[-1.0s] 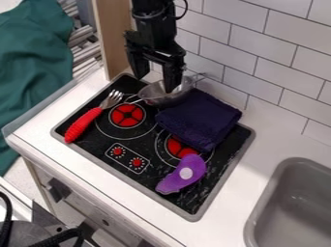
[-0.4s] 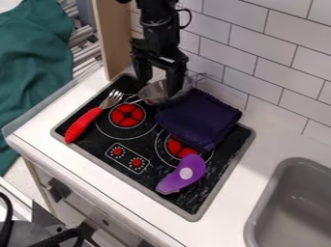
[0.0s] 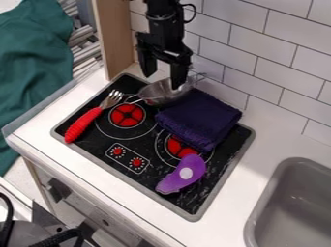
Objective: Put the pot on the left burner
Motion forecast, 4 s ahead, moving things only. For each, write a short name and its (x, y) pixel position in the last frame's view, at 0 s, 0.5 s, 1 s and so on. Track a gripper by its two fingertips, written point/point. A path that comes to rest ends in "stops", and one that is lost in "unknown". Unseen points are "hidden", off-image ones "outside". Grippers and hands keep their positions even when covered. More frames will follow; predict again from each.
small silver pot: (167, 92) (167, 92) (167, 92) (167, 92) (163, 92) (135, 92) (108, 111) (107, 118) (106, 123)
black robot gripper: (148, 76)/(175, 89) (157, 85)/(185, 98) (163, 94)/(191, 106) (168, 94)/(184, 105) (171, 96)/(177, 103) (142, 94)/(149, 100) (116, 111)/(124, 118) (115, 119)/(122, 126) (113, 123)/(128, 125)

